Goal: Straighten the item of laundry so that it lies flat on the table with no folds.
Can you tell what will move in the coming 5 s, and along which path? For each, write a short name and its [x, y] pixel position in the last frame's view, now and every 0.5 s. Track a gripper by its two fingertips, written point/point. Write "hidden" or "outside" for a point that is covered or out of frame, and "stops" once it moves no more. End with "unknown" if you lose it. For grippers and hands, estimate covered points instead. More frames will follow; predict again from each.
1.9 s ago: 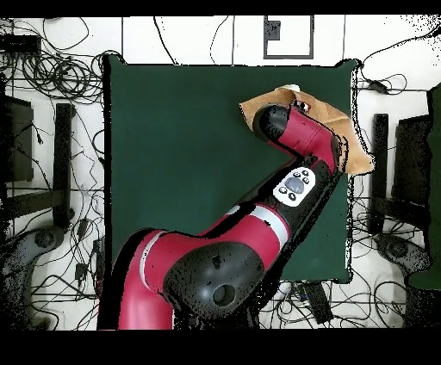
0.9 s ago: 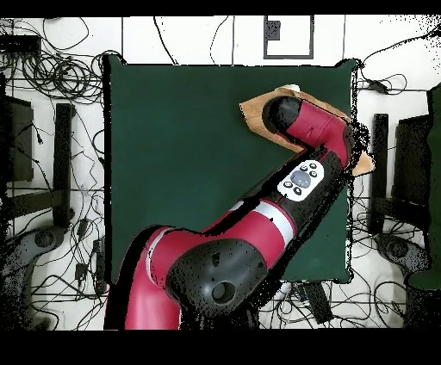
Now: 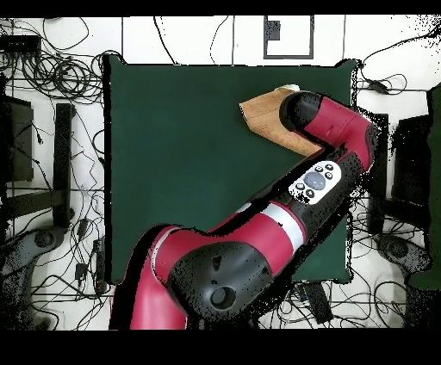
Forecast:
gripper: [340, 123]/[334, 137] [347, 120]/[341, 134] [346, 113]/[341, 127] [344, 107]/[340, 120] [341, 102]/[337, 115] [337, 90]/[332, 104] [326, 87]/[322, 101] [306, 90]/[302, 104] [306, 90]/[302, 104] [328, 91]/[321, 104] [331, 92]/[324, 106]

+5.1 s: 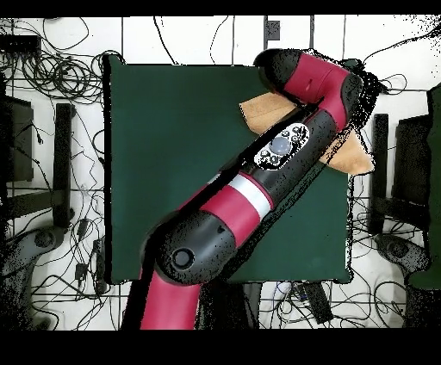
gripper: [332, 92]/[325, 106] [323, 90]/[317, 104] [324, 92]/[317, 106] [325, 94]/[318, 107] [325, 94]/[318, 108] [325, 93]/[318, 107] [324, 92]/[317, 106] [322, 95]/[315, 109] [319, 99]/[313, 112] [316, 102]/[310, 115] [315, 97]/[309, 111]

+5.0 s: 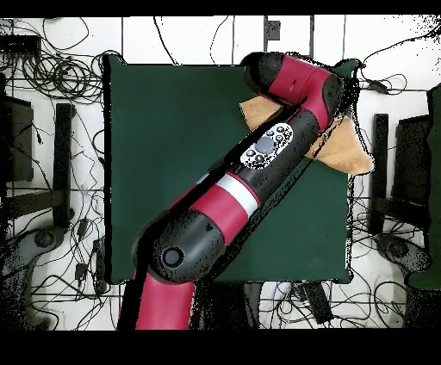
gripper: [315, 96]/[308, 110] [314, 93]/[307, 107] [313, 91]/[307, 105] [311, 90]/[305, 103] [311, 89]/[304, 103] [307, 90]/[301, 103] [301, 90]/[295, 103] [298, 96]/[293, 109] [308, 103]/[301, 115] [320, 98]/[312, 111] [320, 97]/[313, 110]

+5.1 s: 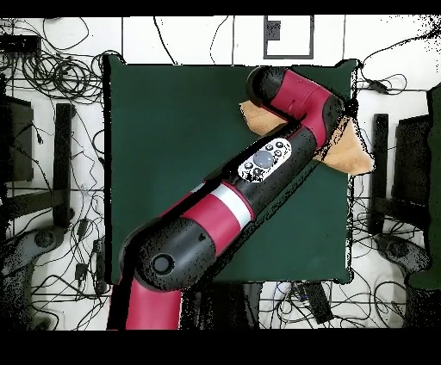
gripper: [320, 97]/[313, 110] [322, 95]/[314, 108] [322, 93]/[314, 106] [319, 95]/[312, 107] [318, 95]/[310, 108] [316, 97]/[309, 109] [314, 99]/[308, 112] [314, 99]/[307, 111] [314, 99]/[307, 111] [313, 99]/[306, 111] [308, 95]/[301, 107]

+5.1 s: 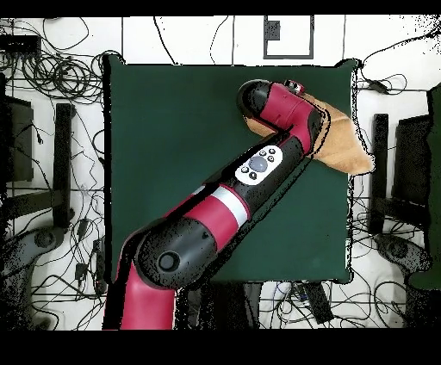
gripper: [307, 95]/[300, 107] [306, 95]/[300, 108] [305, 96]/[299, 109] [305, 96]/[299, 109] [306, 96]/[300, 108] [307, 97]/[301, 109] [308, 95]/[302, 108] [307, 98]/[302, 110] [305, 107]/[305, 107] stops

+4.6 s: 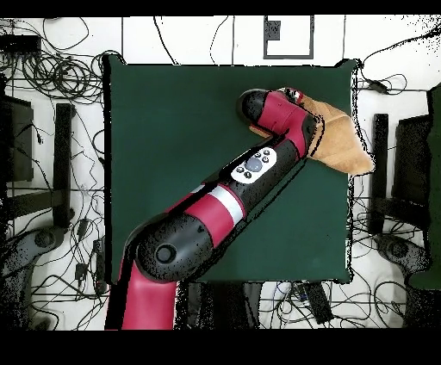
tan towel: [308, 129] [308, 130] [308, 131] [307, 132] [307, 133] [307, 134] [307, 135] [306, 135] [306, 136] stops
gripper: [305, 107]/[305, 107] [305, 108]/[305, 108] [304, 112]/[304, 112] [302, 119]/[302, 119] [298, 123]/[298, 123] [294, 128]/[294, 128] [291, 133]/[291, 133] [289, 137]/[289, 137] [287, 142]/[287, 142] [288, 149]/[288, 149] [285, 158]/[285, 158]

